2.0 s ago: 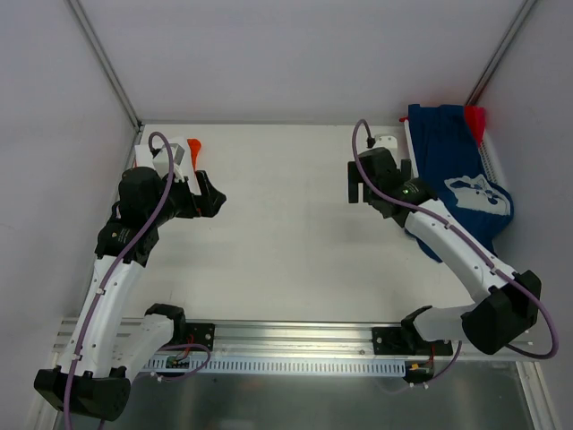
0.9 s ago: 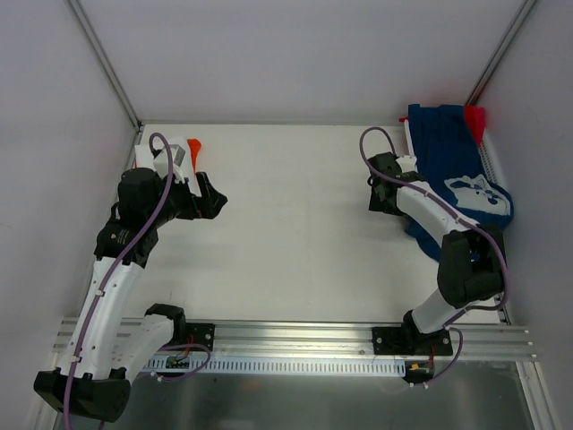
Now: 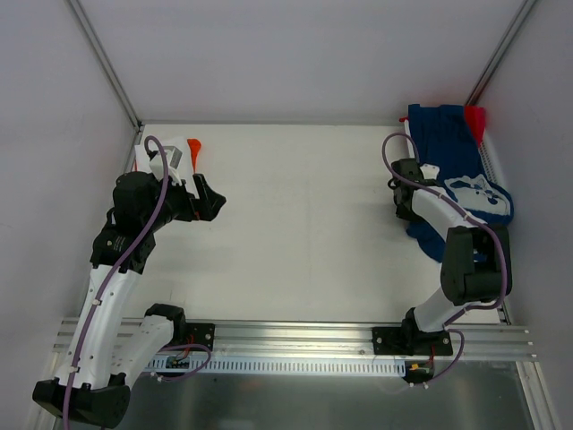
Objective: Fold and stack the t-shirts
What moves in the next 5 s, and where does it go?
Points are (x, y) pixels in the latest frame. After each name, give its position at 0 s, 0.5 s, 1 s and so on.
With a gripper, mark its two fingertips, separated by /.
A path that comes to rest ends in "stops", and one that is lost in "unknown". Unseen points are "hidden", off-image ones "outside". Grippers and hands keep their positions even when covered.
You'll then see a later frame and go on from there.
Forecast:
dark blue t-shirt: (454, 182) (453, 183) (374, 177) (275, 243) (322, 262) (357, 276) (357, 280) (358, 280) stops
robot's left gripper: (195, 195)/(225, 197) (195, 195)/(224, 197) (196, 195)/(225, 197) (196, 195)/(225, 197) (217, 200)/(243, 199) (294, 217)/(316, 216) (347, 229)/(369, 230) (331, 237)/(354, 238) (341, 243)/(359, 244) (349, 242)/(360, 243) (351, 244)/(356, 244)
robot's right gripper: (416, 219)/(416, 219) (414, 213)/(414, 213) (330, 126)/(330, 126) (300, 178)/(300, 178) (401, 207)/(401, 207) (382, 252)/(382, 252) (388, 266)/(388, 266) (392, 265)/(392, 265) (395, 267)/(395, 267) stops

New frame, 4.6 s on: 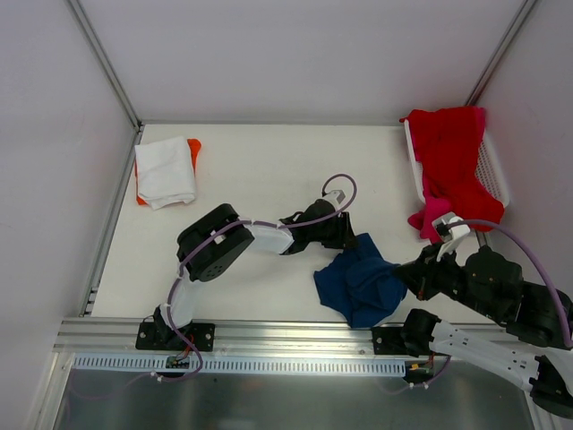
dark blue t-shirt: (361, 282) (361, 283) (361, 284) (361, 284) (359, 282) (342, 266) (303, 244) (266, 259) (330, 309) (276, 326) (290, 303)
robot's left gripper: (350, 243)/(358, 243) (350, 242)/(360, 243) (351, 237)/(365, 238) (356, 238)/(358, 238) (354, 239)/(354, 239) (322, 187)/(322, 187) (223, 180)/(224, 180) (141, 197)/(141, 198) (83, 259)/(83, 260) (91, 265)/(91, 266) (189, 229)/(190, 229)
robot's right gripper: (394, 269)/(394, 269) (394, 270)/(394, 270) (393, 271)/(393, 271) (393, 271)/(393, 271) (393, 271)/(393, 271) (397, 260)/(397, 260) (420, 232)/(420, 232) (418, 240)/(418, 240) (470, 269)/(470, 269) (442, 251)/(442, 251) (395, 248)/(395, 248)

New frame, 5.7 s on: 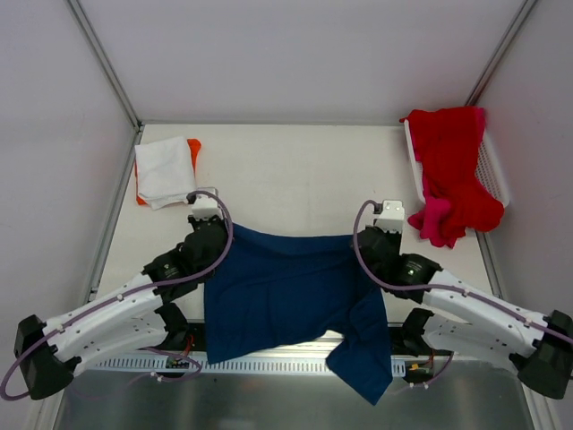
dark blue t-shirt: (296, 302) (297, 288) (298, 268) (295, 230) (295, 223) (295, 224) (295, 224) (295, 224) (293, 224) (279, 223) (275, 223)
robot's left gripper: (221, 213)/(221, 213) (230, 192)/(231, 192) (224, 180)/(224, 180) (210, 143)/(211, 143) (195, 145)/(220, 140) (202, 133)/(230, 127) (236, 195)/(263, 192) (250, 208)/(254, 207) (248, 208)/(248, 208) (229, 207)/(229, 207) (229, 207)/(229, 207)
robot's right gripper: (383, 232)/(383, 232) (373, 211)/(373, 211) (358, 180)/(358, 180) (367, 156)/(367, 156) (355, 145)/(382, 145) (350, 143)/(380, 142) (337, 204)/(363, 206) (337, 201)/(363, 203) (350, 201)/(377, 204) (354, 201)/(383, 205) (311, 199)/(336, 203)

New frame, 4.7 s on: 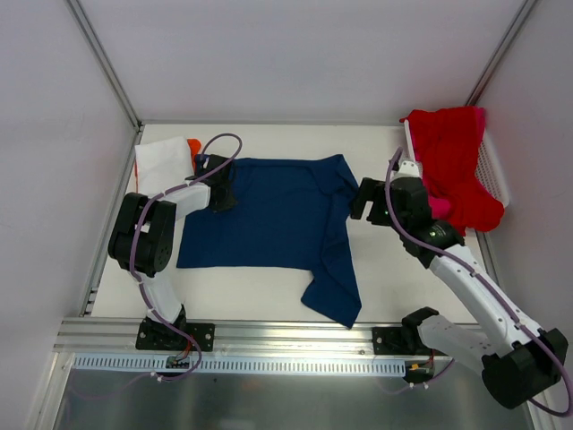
robot's left gripper: (229, 207)/(229, 207) (229, 208)/(229, 207) (229, 209)/(229, 208) (228, 209)/(229, 209) (228, 209)/(228, 209) (228, 210)/(228, 209) (228, 210)/(228, 210) (228, 210)/(228, 210) (226, 212)/(232, 210) (220, 210)/(246, 204) (219, 239)/(243, 234)
robot's right gripper: (350, 203)/(379, 207) (306, 193)/(330, 197) (316, 185)/(340, 190) (321, 187)/(343, 192) (330, 187)/(330, 187) (331, 169)/(331, 169) (334, 151)/(334, 151) (332, 133)/(354, 140) (335, 125)/(361, 132) (324, 201)/(324, 201) (309, 234)/(309, 234)

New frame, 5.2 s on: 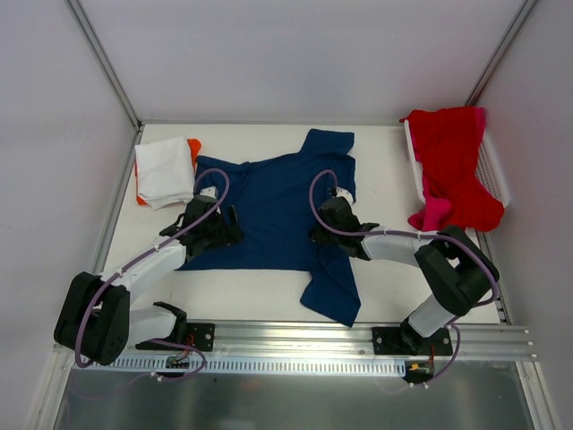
dark blue t-shirt: (278, 219) (280, 218) (284, 216) (286, 216) (286, 216) (286, 216) (286, 216) (289, 216) (292, 217) stops
robot's left gripper: (219, 241)/(242, 235) (223, 242)/(237, 238) (227, 236)/(240, 232) (227, 236)/(240, 232) (227, 235)/(240, 232) (228, 235)/(239, 232) (228, 235)/(239, 232) (228, 235)/(239, 232) (228, 235)/(239, 232) (229, 236)/(240, 233) (228, 231)/(256, 227)
robot's right gripper: (309, 233)/(309, 233) (323, 240)/(323, 240) (336, 243)/(336, 243) (375, 247)/(375, 247) (358, 235)/(381, 247) (343, 235)/(361, 246) (351, 243)/(351, 243) (366, 243)/(366, 243) (381, 237)/(381, 237) (379, 219)/(393, 228) (373, 201)/(398, 215)

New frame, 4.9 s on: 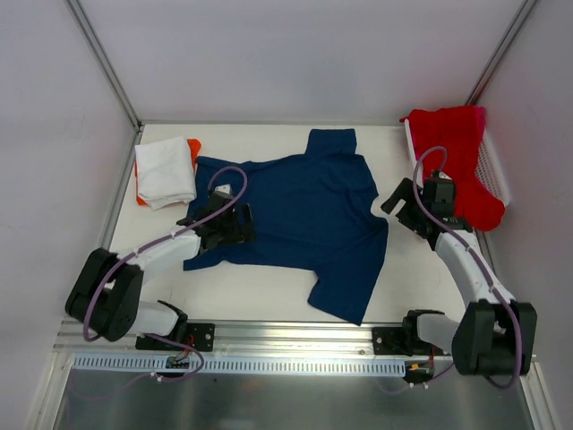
robot's left gripper: (226, 239)/(254, 234) (226, 219)/(255, 218) (219, 253)/(248, 248) (222, 252)/(250, 244) (232, 270)/(259, 263) (233, 260)/(260, 254) (220, 286)/(249, 281) (214, 301)/(244, 295) (215, 300)/(244, 293) stops
robot's right gripper: (382, 205)/(407, 221) (334, 219)/(336, 219) (322, 245)/(322, 245) (350, 258)/(350, 258) (357, 262)/(357, 262) (372, 249)/(376, 251) (366, 276)/(389, 289) (357, 288)/(377, 306) (351, 297)/(375, 317) (336, 296)/(356, 311) (357, 300)/(357, 300)

